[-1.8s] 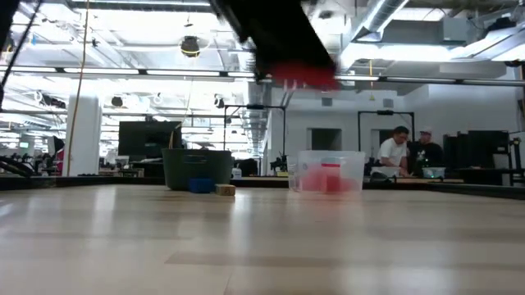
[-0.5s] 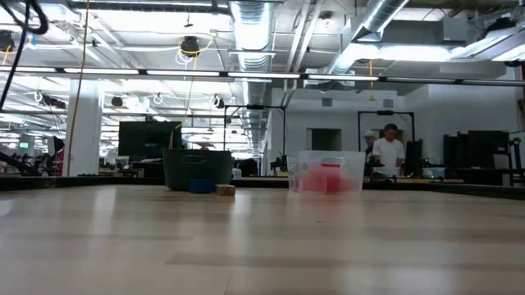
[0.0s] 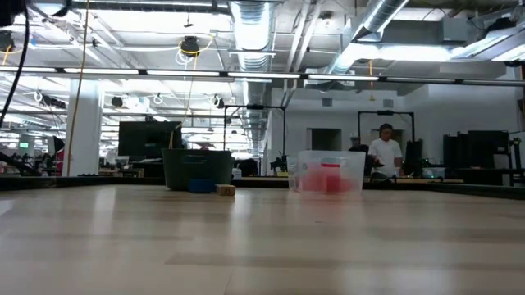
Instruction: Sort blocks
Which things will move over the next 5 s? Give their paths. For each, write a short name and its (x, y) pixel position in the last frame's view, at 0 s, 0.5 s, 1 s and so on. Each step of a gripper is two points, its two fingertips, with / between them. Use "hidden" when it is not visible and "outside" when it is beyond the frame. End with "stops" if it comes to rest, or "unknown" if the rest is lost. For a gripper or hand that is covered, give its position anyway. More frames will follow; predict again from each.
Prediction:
blue block: (201, 185) (201, 185) (201, 185) (201, 185) (201, 185) (203, 180) (217, 152) (228, 123) hidden hidden hidden
robot's left gripper: outside (90, 106)/(96, 88) (173, 155)/(159, 154) (211, 166)/(194, 172) (211, 170)/(191, 174) (205, 188)/(185, 191) (234, 150)/(223, 152) (215, 137)/(219, 136) (199, 148)/(209, 146) (243, 127)/(219, 129) (236, 168)/(211, 175)
robot's right gripper: outside outside outside outside/(395, 3) outside/(389, 8) outside/(382, 1) outside/(375, 8) outside outside outside outside

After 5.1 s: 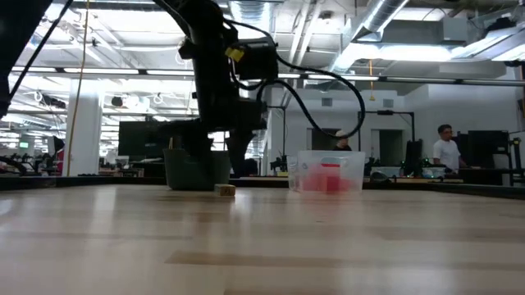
plain wooden block: (225, 189) (211, 189) (255, 126) hidden hidden hidden hidden hidden hidden hidden hidden
robot's left gripper: (237, 175)/(212, 182) (225, 191)/(210, 195) (265, 126)/(261, 127) outside outside outside outside outside (253, 0)/outside (188, 62)/(191, 28) (165, 56)/(166, 24)
robot's right gripper: outside outside outside outside outside outside outside outside outside outside outside/(514, 10)

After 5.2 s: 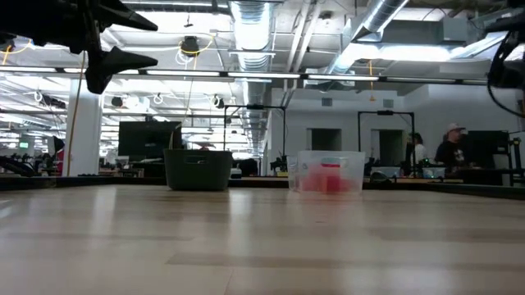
robot's left gripper: (158, 58)/(158, 27) (145, 64)/(145, 42) (136, 105)/(136, 91) (125, 107)/(124, 99) stops
robot's right gripper: outside/(492, 16) (463, 10)/(459, 29) (448, 23)/(446, 38) (443, 42)/(441, 53) (447, 35)/(444, 46) (458, 26)/(453, 38) outside outside outside outside outside

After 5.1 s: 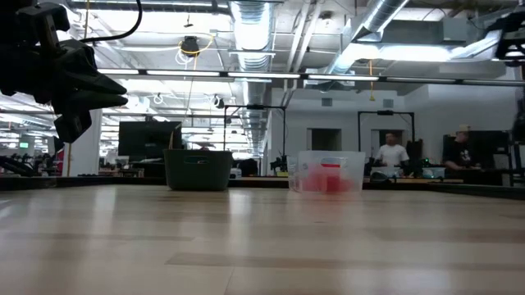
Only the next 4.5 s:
robot's right gripper: outside (426, 74)/(421, 72) (401, 100)/(402, 97) (399, 90)/(399, 91) (398, 96)/(399, 97) stops

